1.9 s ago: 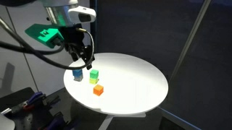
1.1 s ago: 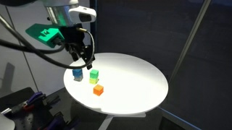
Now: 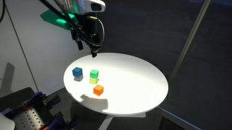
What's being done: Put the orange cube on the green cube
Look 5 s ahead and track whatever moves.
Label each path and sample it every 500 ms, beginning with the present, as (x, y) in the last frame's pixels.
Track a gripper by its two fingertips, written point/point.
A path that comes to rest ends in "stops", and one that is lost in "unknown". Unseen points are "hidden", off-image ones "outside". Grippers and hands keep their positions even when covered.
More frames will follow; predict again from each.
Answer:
gripper: (94, 57)/(82, 50) (98, 52)/(85, 46) (101, 52)/(90, 47) (104, 57)/(94, 52) (107, 62)/(98, 57) (107, 70)/(98, 65) (109, 72)/(99, 67) (109, 72)/(99, 67) (107, 74)/(97, 69) (106, 77)/(96, 73) (105, 81)/(96, 77)

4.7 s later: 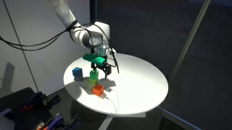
orange cube: (98, 90) (98, 90) (98, 90) (98, 90) (98, 90) (98, 91) (98, 90) (99, 88) (99, 83) (100, 77) (98, 72)
gripper: (106, 78)/(96, 74) (105, 82)/(96, 78) (105, 86)/(95, 82) (104, 88)/(95, 84) (104, 89)/(95, 84) (103, 91)/(96, 87) (102, 92)/(97, 89) (102, 90)/(97, 87) (103, 85)/(98, 82) (103, 78)/(98, 76) (102, 73)/(96, 72)

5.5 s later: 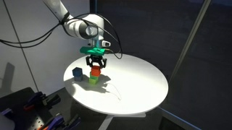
gripper: (99, 72)/(93, 71) (98, 71)/(92, 70) (98, 71)/(92, 70) (98, 70)/(92, 69) (98, 70)/(92, 69) (97, 69)/(92, 68) (98, 70)/(92, 69) (100, 69)/(90, 67) (100, 69)/(90, 67) (99, 67)/(90, 64) (96, 65)/(86, 61)

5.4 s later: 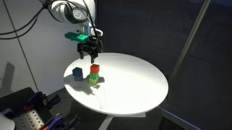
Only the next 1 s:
gripper: (92, 63)/(83, 60) (89, 59)/(79, 56) (86, 57)/(76, 53)

